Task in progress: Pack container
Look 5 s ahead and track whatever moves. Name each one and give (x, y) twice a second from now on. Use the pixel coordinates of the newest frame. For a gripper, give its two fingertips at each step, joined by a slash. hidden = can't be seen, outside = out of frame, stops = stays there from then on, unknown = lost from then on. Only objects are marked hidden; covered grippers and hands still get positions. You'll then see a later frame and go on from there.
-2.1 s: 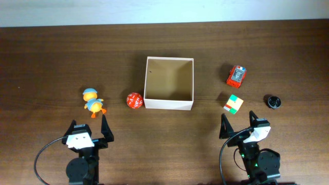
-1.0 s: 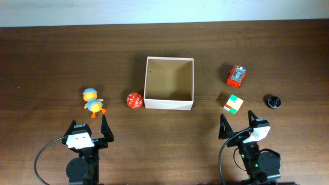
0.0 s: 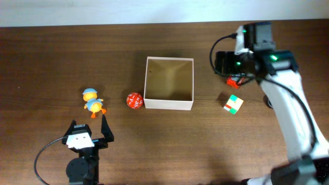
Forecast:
red toy car: (236, 76) (236, 76) (236, 76) (236, 76) (236, 76) (236, 75) (236, 74) (236, 71) (232, 62) (211, 43) (177, 48)
robot's right gripper: (216, 64)/(242, 64) (227, 67)/(249, 77) (225, 70)/(246, 81) (225, 77)/(241, 81) (228, 78)/(240, 79) (228, 78)/(240, 78) (228, 78)/(240, 77) (229, 72)/(241, 72) (226, 65)/(238, 65) (205, 42)/(213, 44) (167, 54)/(175, 53)

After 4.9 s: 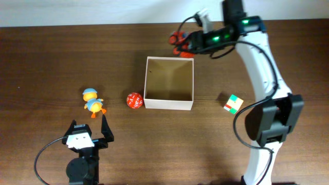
red toy car: (181, 45) (159, 60) (160, 71) (160, 72) (158, 70) (157, 71) (157, 74) (156, 76) stops
robot's right gripper: (175, 50)/(182, 50) (155, 65)/(166, 62) (152, 75)/(164, 72) (152, 74)/(164, 71) (151, 72)/(163, 70) (150, 73)/(162, 72) (146, 72)/(165, 70) (150, 77)/(165, 75) (154, 78)/(168, 75) (167, 85)/(167, 85) (164, 86)/(164, 86)

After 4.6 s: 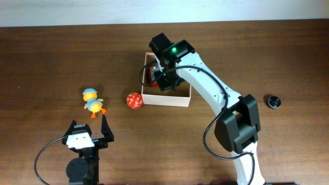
robot's right gripper: (167, 86)/(167, 86) (163, 86)/(163, 86) (160, 88)/(160, 88) (152, 84)/(152, 83) (148, 87)/(148, 87) (162, 87)/(162, 87) (173, 77)/(173, 77) (166, 78)/(166, 78) (160, 78)/(160, 78) (158, 79)/(158, 79) (163, 82)/(165, 81)

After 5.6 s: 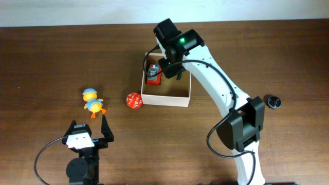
robot's right gripper: (168, 72)/(177, 67) (189, 69)/(199, 67) (219, 66)/(244, 67) (244, 77)/(274, 83) (233, 89)/(257, 103) (227, 89)/(247, 104) (228, 92)/(248, 106) (222, 98)/(242, 110) (223, 98)/(238, 108) (228, 103)/(238, 109) (229, 101)/(239, 106)

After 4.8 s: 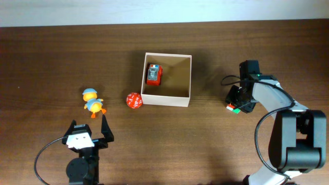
multicoloured puzzle cube: (235, 104) (227, 90) (212, 78) (177, 69) hidden hidden (179, 76) hidden hidden hidden (180, 74)
robot's right gripper: (229, 102)/(239, 107) (223, 97)/(233, 100) (211, 74)/(219, 75) (171, 71)/(180, 68) (173, 68)/(185, 66) (175, 71)/(186, 70) (175, 69)/(190, 70) (172, 70)/(182, 69) (166, 74)/(167, 74) (162, 77)/(163, 77) (170, 70)/(170, 70)

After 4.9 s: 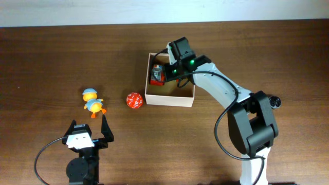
robot's right gripper: (168, 71)/(168, 71) (172, 69)/(172, 69) (170, 70)/(170, 70) (169, 73)/(170, 72) (173, 68)/(174, 68) (177, 65)/(177, 65) (180, 64)/(180, 64) (171, 68)/(172, 68) (171, 80)/(171, 80) (173, 90)/(173, 90) (187, 94)/(187, 94)

